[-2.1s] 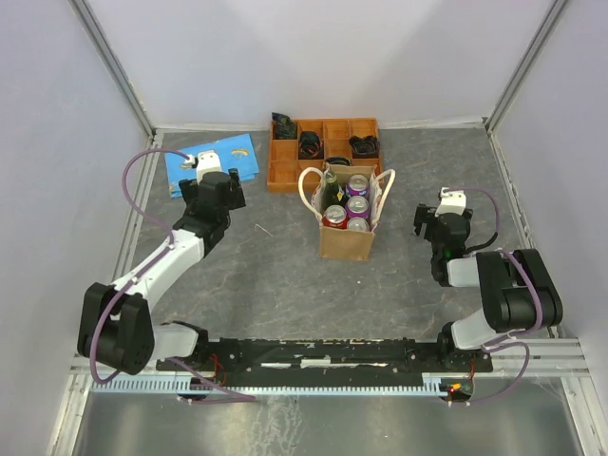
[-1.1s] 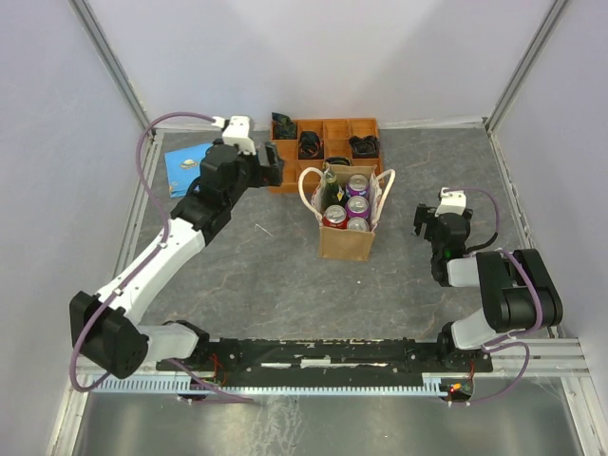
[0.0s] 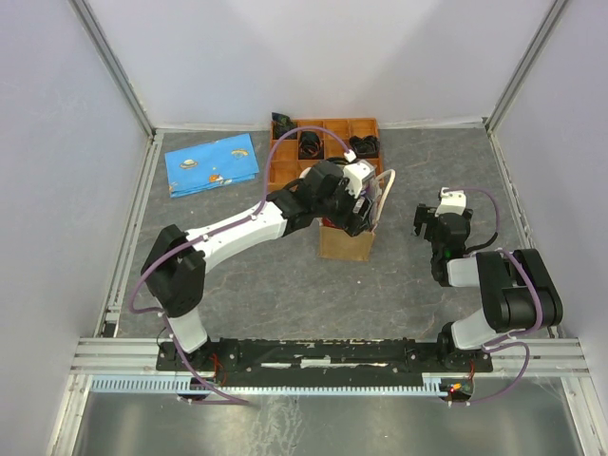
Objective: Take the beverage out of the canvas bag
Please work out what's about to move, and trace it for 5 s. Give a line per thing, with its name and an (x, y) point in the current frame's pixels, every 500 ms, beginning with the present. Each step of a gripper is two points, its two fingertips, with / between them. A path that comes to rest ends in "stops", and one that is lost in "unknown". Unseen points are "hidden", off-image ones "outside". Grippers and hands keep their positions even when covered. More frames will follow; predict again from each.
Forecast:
robot's left gripper: (350, 210)/(370, 228) (352, 221)/(373, 241) (352, 219)/(373, 238) (350, 200)/(366, 212) (348, 212)/(367, 228) (349, 215)/(370, 233) stops

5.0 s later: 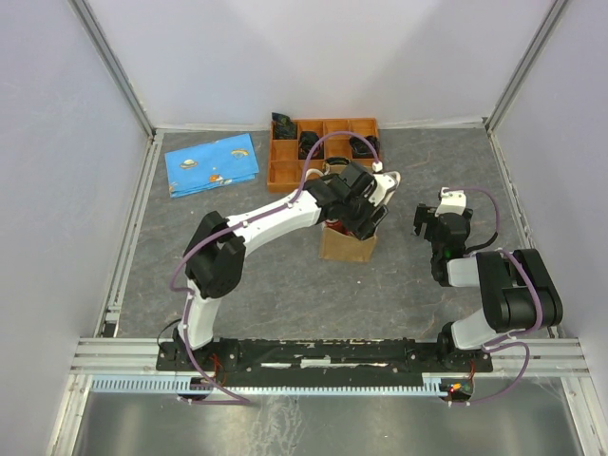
robot's left gripper: (354, 221)/(371, 237) (356, 222)/(370, 236) (352, 218)/(367, 233) (363, 208)/(363, 208) (345, 212)/(362, 229) (349, 214)/(366, 233) (352, 216)/(368, 234) (356, 219)/(371, 236) stops

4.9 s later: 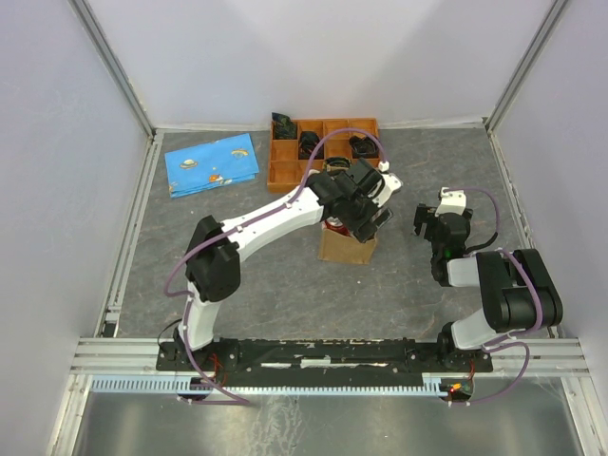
green glass bottle: hidden hidden (334, 196) (334, 196) (334, 196) (334, 196) (336, 195) (338, 185) (334, 156) (270, 134) (263, 193)
robot's left gripper: (353, 220)/(372, 241) (348, 205)/(369, 226) (327, 179)/(356, 196) (328, 176)/(354, 190) (329, 184)/(347, 193) (333, 177)/(345, 183) (335, 177)/(345, 181) (339, 163)/(350, 169) (337, 119)/(349, 124) (259, 90)/(272, 92) (256, 165)/(268, 167)

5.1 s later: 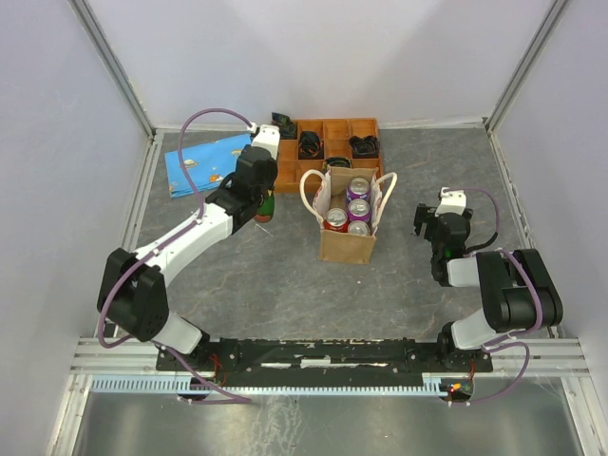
robot's left gripper: (256, 166)/(268, 168) (250, 171)/(262, 172) (246, 176)/(257, 176) (234, 168)/(263, 166) (250, 105)/(283, 109) (328, 147)/(347, 167) (332, 186)/(347, 211) (334, 200)/(345, 227) (332, 206)/(343, 233) (335, 212)/(344, 237) (337, 217)/(344, 235)

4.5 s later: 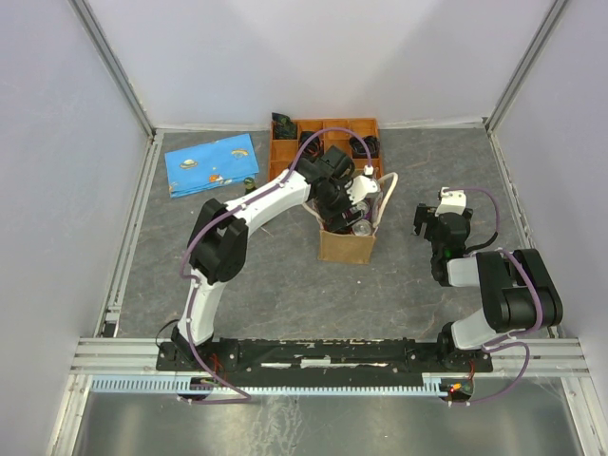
red soda can: (335, 224) (336, 218) (336, 212) (340, 188) (320, 185) (299, 182) (289, 192) (290, 205) stops
robot's left gripper: (335, 213)/(344, 236) (337, 216)/(344, 235) (338, 201)/(348, 220) (339, 173)/(353, 193) (304, 119)/(326, 139) (270, 152)/(293, 163) (281, 185)/(302, 193) (283, 196)/(304, 203) (279, 199)/(307, 207) (278, 183)/(308, 190) (288, 131)/(322, 143)

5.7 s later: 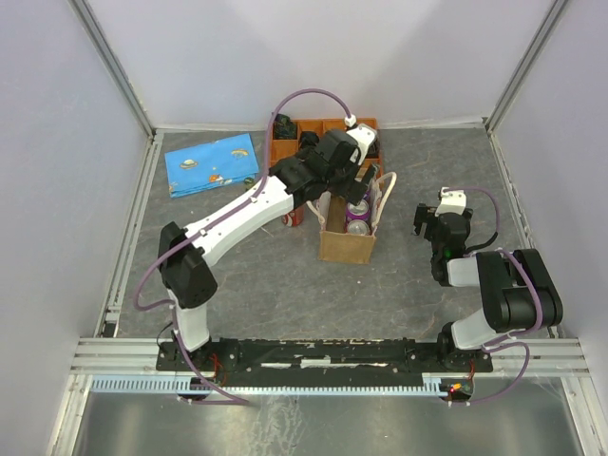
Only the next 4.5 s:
red soda can: (357, 236) hidden hidden hidden hidden hidden hidden (349, 230) (345, 211) (308, 181)
purple soda can: (357, 214) hidden hidden hidden hidden hidden hidden hidden (355, 226) (355, 226)
robot's left gripper: (334, 174)/(363, 192) (338, 209)/(368, 223) (339, 220)/(370, 231) (338, 221)/(369, 232) (340, 222)/(371, 232) (341, 226)/(363, 234) (339, 229)/(361, 240) (344, 219)/(365, 233) (350, 189)/(372, 205) (318, 157)/(344, 171)

